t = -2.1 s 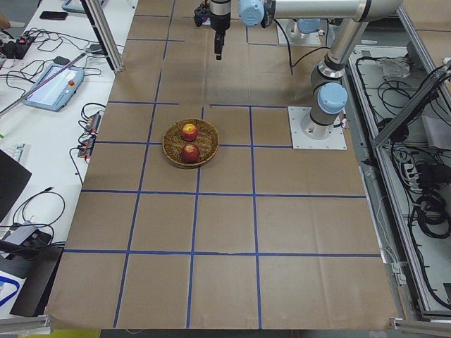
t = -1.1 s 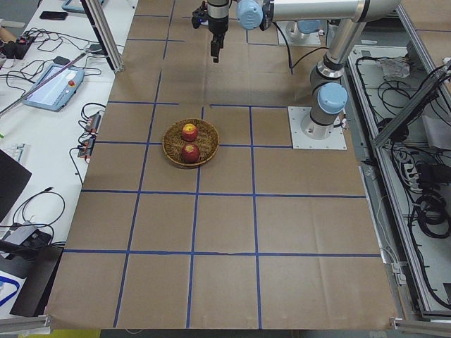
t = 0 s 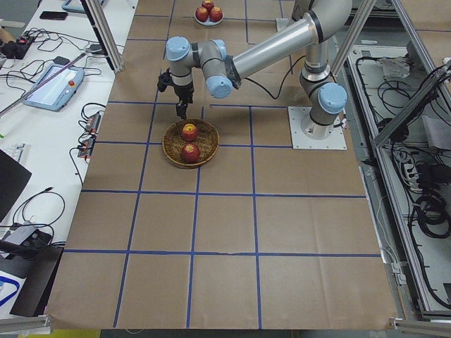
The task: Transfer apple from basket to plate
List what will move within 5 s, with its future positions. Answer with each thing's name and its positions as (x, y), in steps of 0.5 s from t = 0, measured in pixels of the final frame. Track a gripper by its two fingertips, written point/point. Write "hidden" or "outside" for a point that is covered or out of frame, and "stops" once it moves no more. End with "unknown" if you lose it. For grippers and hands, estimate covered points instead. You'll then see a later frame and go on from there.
red-yellow apple: (190, 132) (190, 132) (190, 132) (190, 127) (190, 109) (192, 92) (196, 83) (199, 74) (202, 68) stops
robot's left gripper: (185, 118)/(191, 103) (181, 133)/(187, 119) (185, 136)/(191, 122) (191, 140)/(195, 129) (188, 127)/(191, 119) (194, 93)/(196, 86) (204, 73)/(205, 66) (205, 73)/(206, 67) (204, 73)/(206, 64) (204, 57)/(207, 46) (212, 51)/(217, 38)

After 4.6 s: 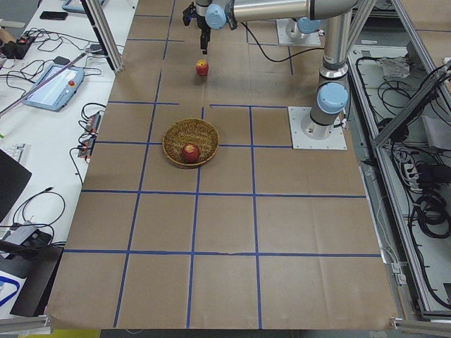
red-yellow apple: (202, 68) (202, 68) (202, 68) (202, 68) (202, 68) (202, 68) (201, 47) (199, 18) hidden hidden hidden
robot's left gripper: (205, 55)/(208, 43) (213, 51)/(219, 38) (216, 55)/(222, 42) (215, 56)/(221, 43) (215, 58)/(221, 45) stops
robot's right gripper: outside outside (198, 22)/(201, 12) (196, 56)/(199, 46) (199, 70)/(202, 59) (202, 74)/(204, 64) (199, 69)/(201, 63) (197, 35)/(198, 29) outside outside (211, 5)/(210, 0)

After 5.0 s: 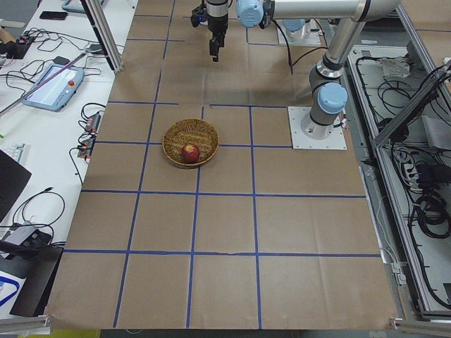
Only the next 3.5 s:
robot's right gripper: (211, 5)/(210, 0) (211, 7)/(210, 3) (209, 6)/outside outside outside outside stops

